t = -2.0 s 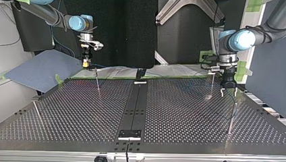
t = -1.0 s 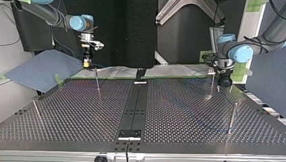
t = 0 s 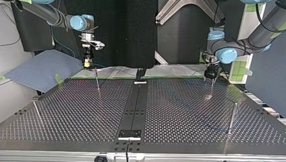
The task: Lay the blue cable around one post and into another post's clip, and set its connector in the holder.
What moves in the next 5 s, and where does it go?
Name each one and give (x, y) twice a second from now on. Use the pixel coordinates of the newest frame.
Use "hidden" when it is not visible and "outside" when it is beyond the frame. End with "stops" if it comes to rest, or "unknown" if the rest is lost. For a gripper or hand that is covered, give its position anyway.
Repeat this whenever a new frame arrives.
robot's left gripper: (210, 81) (207, 74) (220, 75) (243, 82) (259, 95) (282, 108) outside (269, 117) (252, 105) (243, 96) (244, 91)

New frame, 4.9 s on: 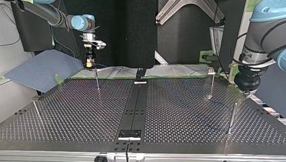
robot's left gripper: (244, 91) (244, 91) (244, 91) (242, 96) (224, 90) (196, 81) (169, 67) (157, 52) (154, 38) (153, 46) (150, 52)

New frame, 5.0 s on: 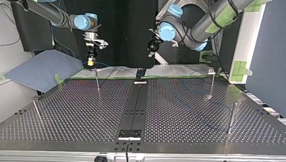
robot's left gripper: (150, 52) (145, 63) (140, 69) (136, 75) (138, 71) (138, 65) (139, 65) (138, 69) (136, 72) (136, 76) (137, 77)

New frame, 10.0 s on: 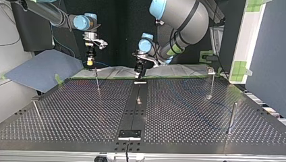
blue cable: (179, 97) (179, 96) (178, 95) (177, 93) (175, 91) (174, 89) stops
robot's left gripper: (137, 76) (136, 76) (135, 75) (127, 68) (119, 60) (119, 58) (120, 62) (123, 65) (124, 66) (121, 68) (121, 69)
robot's right gripper: (91, 62) (91, 62) (91, 62) (89, 59) (85, 58) (76, 58) (77, 56) (76, 58) (73, 61) (74, 63) (77, 61)

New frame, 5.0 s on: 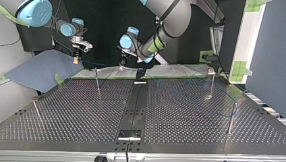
robot's left gripper: (121, 69) (121, 68) (120, 70) (118, 73) (119, 75) (119, 76) (120, 76) (119, 75) (115, 72) (114, 67) (117, 58)
robot's right gripper: (77, 61) (76, 62) (74, 65) (74, 68) (72, 70) (71, 72) stops

